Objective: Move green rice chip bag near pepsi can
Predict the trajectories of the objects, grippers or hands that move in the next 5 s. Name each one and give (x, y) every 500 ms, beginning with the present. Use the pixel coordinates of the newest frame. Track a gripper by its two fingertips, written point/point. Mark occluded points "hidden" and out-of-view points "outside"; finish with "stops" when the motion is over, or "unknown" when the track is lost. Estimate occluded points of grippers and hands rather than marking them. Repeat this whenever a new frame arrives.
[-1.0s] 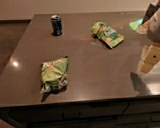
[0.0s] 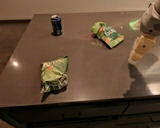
green rice chip bag: (107, 34) (107, 34) (107, 34) (107, 34) (107, 34) (106, 34) (104, 34) (95, 32) (85, 30) (78, 31) (76, 31)
robot gripper: (131, 63)/(134, 26) (125, 54)/(130, 25) (118, 45)/(126, 24) (111, 39)/(121, 24) (104, 40)/(114, 26) (100, 41)/(108, 30) (99, 41)/(103, 35) (92, 39)/(94, 36) (83, 36)/(84, 33) (77, 37)/(78, 34) (74, 37)/(76, 34)

